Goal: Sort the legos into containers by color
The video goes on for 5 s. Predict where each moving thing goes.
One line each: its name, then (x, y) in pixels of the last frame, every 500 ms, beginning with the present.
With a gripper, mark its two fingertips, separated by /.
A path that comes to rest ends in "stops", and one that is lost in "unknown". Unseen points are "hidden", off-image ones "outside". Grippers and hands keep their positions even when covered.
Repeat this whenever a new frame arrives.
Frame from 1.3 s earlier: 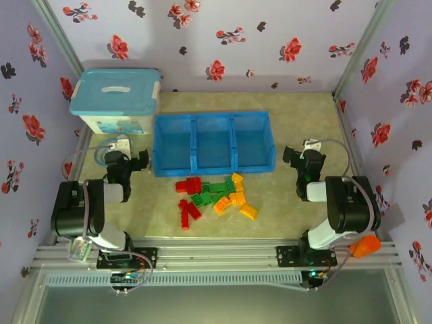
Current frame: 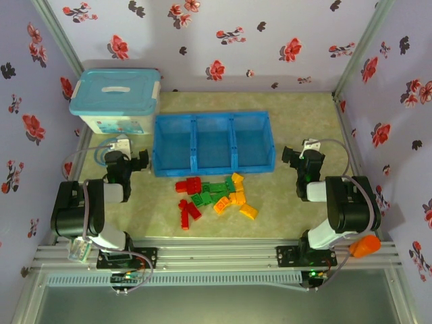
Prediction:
red rectangular lego brick: (184, 219) (184, 219) (184, 219) (184, 219) (184, 219) (184, 220) hidden hidden hidden hidden (175, 154)
robot's left gripper: (119, 152)/(142, 150) (117, 145)/(142, 143) (128, 137)/(151, 129) (157, 185)/(175, 181) (171, 202)/(188, 201) (176, 218)/(190, 217) (180, 220)/(184, 220) (180, 201)/(184, 201) (174, 149)/(179, 148) (169, 142)/(173, 142) (173, 149)/(176, 148)
robot's right gripper: (291, 148)/(313, 152) (297, 138)/(320, 143) (292, 142)/(314, 154) (276, 158)/(295, 164) (264, 168)/(283, 171) (259, 170)/(278, 173) (263, 169)/(281, 172) (263, 171)/(281, 174) (257, 174)/(274, 177) (250, 178)/(267, 180) (249, 180)/(265, 181)

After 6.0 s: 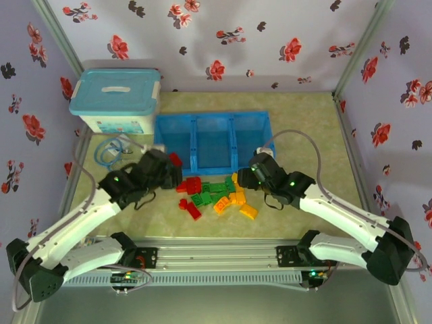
small red lego brick: (183, 204) (183, 204) hidden hidden hidden hidden (183, 154) (185, 151) stops
robot's left gripper: (158, 172)/(177, 172) (164, 201)/(180, 200) (173, 202)/(185, 202) (178, 203)/(187, 202) (178, 202)/(184, 202) (171, 163)/(177, 162) (167, 150)/(177, 149) (159, 146)/(178, 144) (152, 173)/(170, 171) (156, 183)/(174, 183) (151, 189)/(169, 188)
robot's right gripper: (242, 175)/(259, 175) (233, 178)/(249, 177) (228, 181)/(244, 179) (227, 181)/(242, 179) (228, 179)/(243, 178) (228, 180)/(243, 178) (223, 186)/(239, 183) (206, 200)/(222, 192) (194, 220)/(209, 207) (189, 222)/(205, 208) (192, 224)/(207, 210)

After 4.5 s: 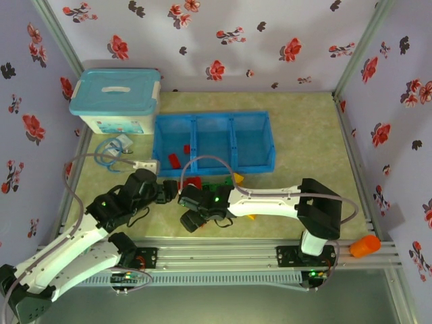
red rectangular lego brick: (197, 218) hidden hidden hidden hidden (181, 158) stops
robot's left gripper: (156, 183)/(174, 183) (151, 189)/(169, 188) (139, 196)/(156, 191) (141, 205)/(155, 197) (142, 206)/(155, 199) (148, 206)/(160, 200) (154, 202)/(168, 196) (165, 189)/(179, 184) (177, 183)/(190, 180) (178, 183)/(186, 182) (172, 163)/(180, 162)
robot's right gripper: (189, 222)/(205, 208) (192, 224)/(207, 210) (194, 225)/(206, 213) (194, 218)/(200, 213) (178, 151)/(185, 147) (170, 146)/(177, 142) (165, 143)/(180, 134) (200, 144)/(219, 135) (238, 167)/(256, 163) (243, 171)/(261, 168) (241, 173)/(259, 171)

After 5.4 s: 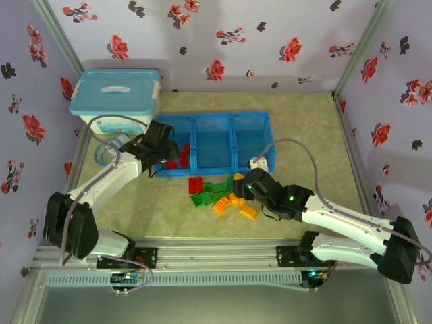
yellow curved lego brick: (221, 205) (221, 206) (221, 207) (221, 208) (220, 209) hidden (252, 159) hidden (250, 158) stops
robot's left gripper: (165, 152)/(173, 150) (159, 141)/(179, 137) (154, 153)/(173, 152) (150, 172)/(168, 170) (151, 175)/(168, 173) (156, 183)/(173, 182) (174, 194)/(191, 195) (180, 200)/(197, 201) (186, 200)/(201, 201) (189, 200)/(201, 200) (189, 200)/(194, 200)
robot's right gripper: (237, 182)/(254, 179) (233, 186)/(250, 183) (217, 200)/(234, 197) (213, 203)/(229, 203) (215, 201)/(224, 201) (226, 162)/(236, 162) (253, 147)/(263, 150) (232, 144)/(256, 146) (241, 162)/(264, 164) (245, 164)/(267, 167) (246, 166)/(267, 169)

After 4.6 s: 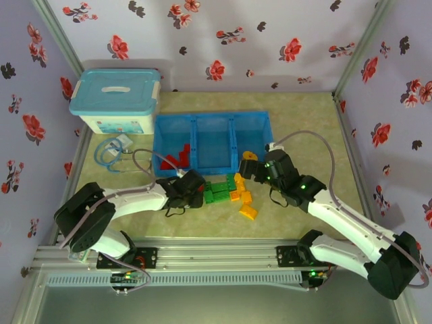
green lego brick: hidden hidden hidden (213, 157) (222, 148) (222, 148) (222, 148) hidden hidden hidden hidden
green lego brick: (209, 197) (209, 197) (209, 197) (209, 197) (209, 197) hidden hidden hidden hidden (208, 161) (208, 161)
robot's left gripper: (190, 200)/(199, 200) (187, 195)/(192, 195) (201, 148)/(206, 148) (197, 141)/(216, 143) (175, 172)/(190, 172) (164, 197)/(177, 195) (163, 201)/(176, 198) (164, 202)/(177, 200) (167, 205)/(182, 204) (177, 193)/(191, 193) (181, 186)/(193, 185)
robot's right gripper: (245, 164)/(267, 167) (245, 166)/(266, 170) (239, 178)/(259, 180) (239, 182)/(260, 183) (213, 189)/(232, 184) (201, 199)/(215, 194) (201, 200)/(210, 197) (198, 163)/(206, 160) (207, 154)/(222, 150) (208, 144)/(229, 139) (225, 161)/(244, 158)

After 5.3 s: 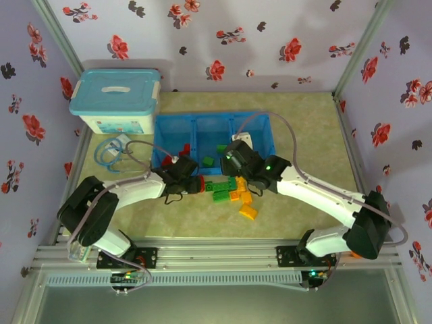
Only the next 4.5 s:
red curved lego brick: (200, 184) (198, 185) (196, 186) (194, 186) hidden hidden hidden hidden (202, 196) (203, 205)
robot's left gripper: (185, 186)/(197, 185) (179, 193)/(186, 192) (177, 173)/(183, 173) (171, 154)/(179, 153) (165, 144)/(182, 143) (162, 179)/(178, 178) (157, 189)/(174, 188) (154, 191)/(171, 190) (156, 202)/(172, 200) (169, 203)/(186, 203)
robot's right gripper: (227, 161)/(246, 158) (230, 163)/(248, 161) (231, 163)/(248, 162) (230, 173)/(248, 171) (212, 183)/(230, 178) (184, 189)/(199, 184) (187, 194)/(201, 189) (190, 183)/(199, 181) (210, 143)/(219, 142) (205, 170)/(219, 166)

